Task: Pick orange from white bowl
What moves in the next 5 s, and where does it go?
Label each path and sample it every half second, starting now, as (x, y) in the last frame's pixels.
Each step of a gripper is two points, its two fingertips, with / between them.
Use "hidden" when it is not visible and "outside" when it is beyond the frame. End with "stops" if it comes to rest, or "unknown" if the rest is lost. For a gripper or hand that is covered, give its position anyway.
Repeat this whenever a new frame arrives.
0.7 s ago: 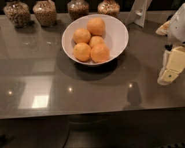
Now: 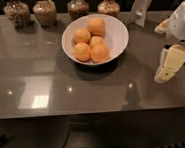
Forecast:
robot gripper: (158, 80)/(156, 30) (131, 70)/(135, 25) (113, 62)/(123, 22) (105, 58)/(119, 21) (101, 57)/(117, 23) (97, 56)/(114, 25) (95, 56)/(111, 28) (92, 56)/(109, 31) (91, 56)/(108, 34) (92, 58)/(108, 36) (92, 59)/(108, 38)

